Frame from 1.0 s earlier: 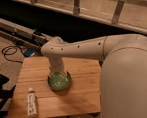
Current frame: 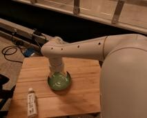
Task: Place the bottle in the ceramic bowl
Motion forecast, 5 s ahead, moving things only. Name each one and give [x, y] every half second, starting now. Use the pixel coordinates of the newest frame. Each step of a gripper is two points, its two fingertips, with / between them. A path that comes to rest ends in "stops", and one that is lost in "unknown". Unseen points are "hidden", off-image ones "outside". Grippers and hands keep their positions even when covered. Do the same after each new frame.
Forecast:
robot's right gripper: [51, 78]/[65, 76] [51, 78]/[65, 76] [51, 78]/[65, 76] [44, 77]/[59, 74] [30, 83]/[44, 76] [29, 84]/[43, 76] [28, 90]/[42, 82] [25, 97]/[40, 89] [23, 103]/[38, 94] [23, 104]/[38, 94] [23, 106]/[37, 97]

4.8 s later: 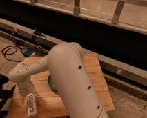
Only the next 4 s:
white labeled plastic bottle: [32, 104] [32, 104] [31, 104] [30, 102] [32, 94] [44, 83] [50, 79] [51, 79] [53, 79]
robot's right gripper: [22, 106]/[37, 96] [24, 107]/[37, 99] [30, 104]/[33, 101] [29, 102]/[30, 101] [30, 92]/[31, 91] [42, 80]/[43, 80] [52, 75]/[53, 74] [50, 75]/[51, 75] [48, 76]/[53, 74]

